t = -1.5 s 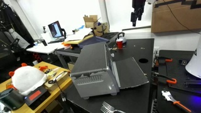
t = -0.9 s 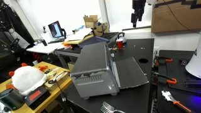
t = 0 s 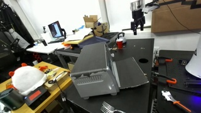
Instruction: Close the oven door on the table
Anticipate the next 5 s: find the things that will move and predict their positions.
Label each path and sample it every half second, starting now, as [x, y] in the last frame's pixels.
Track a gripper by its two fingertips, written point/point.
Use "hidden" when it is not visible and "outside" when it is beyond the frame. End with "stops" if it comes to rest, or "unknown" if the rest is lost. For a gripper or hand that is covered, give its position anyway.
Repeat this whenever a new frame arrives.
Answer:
grey toaster oven door: [129, 72] [129, 72] [129, 72] [129, 72] [129, 72] [129, 72] [129, 72] [129, 72] [129, 71] [129, 70] [126, 68]
gripper: [141, 31]/[135, 35] [142, 39]/[135, 40] [143, 47]/[136, 47] [144, 54]/[137, 53] [141, 58]/[133, 55] [138, 59]/[131, 55] [133, 61]/[126, 57] [131, 61]/[123, 57] [131, 61]/[123, 55] [130, 60]/[123, 54] [128, 56]/[120, 51]

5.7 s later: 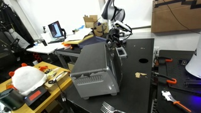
grey toaster oven door: [117, 65] [112, 64] stops
gripper: [120, 51]/[111, 48] [116, 50]/[108, 47] [122, 41]/[117, 42] [125, 33]/[122, 35] [130, 24]/[127, 28] [132, 17]/[128, 20] [134, 12]/[130, 16] [134, 11]/[131, 14] stops

